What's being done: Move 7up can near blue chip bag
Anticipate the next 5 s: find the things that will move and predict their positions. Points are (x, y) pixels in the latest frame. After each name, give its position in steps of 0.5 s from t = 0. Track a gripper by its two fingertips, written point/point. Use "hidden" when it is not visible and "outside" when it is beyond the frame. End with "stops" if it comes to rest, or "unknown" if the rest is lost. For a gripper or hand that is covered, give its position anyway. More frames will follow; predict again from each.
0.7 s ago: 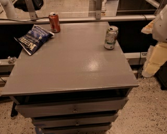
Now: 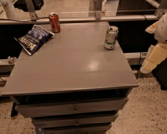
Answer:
7up can: (111, 38) (111, 38) (111, 38) (111, 38) (111, 38) (111, 38) (110, 36) (109, 33) (108, 26) (101, 26) (84, 26)
robot gripper with yellow fingers: (142, 71)/(146, 30) (135, 61)/(143, 29) (127, 52)/(140, 27) (119, 46)/(135, 26) (112, 46)/(125, 28) (105, 45)/(116, 29) (103, 41)/(110, 29) (102, 36)/(107, 28) (101, 29)/(106, 21) (94, 28)/(99, 21) (77, 29)/(81, 21)

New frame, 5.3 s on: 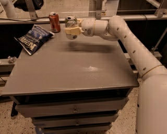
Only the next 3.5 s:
7up can: (71, 27) (59, 31) (49, 34) (47, 36) (45, 36) stops
robot gripper with yellow fingers: (65, 30)/(69, 22) (52, 34)/(56, 26) (41, 37)/(45, 29) (39, 39)/(43, 31) (38, 39)/(42, 31) (37, 42)/(42, 28) (43, 42)/(50, 24) (53, 40)/(63, 20)

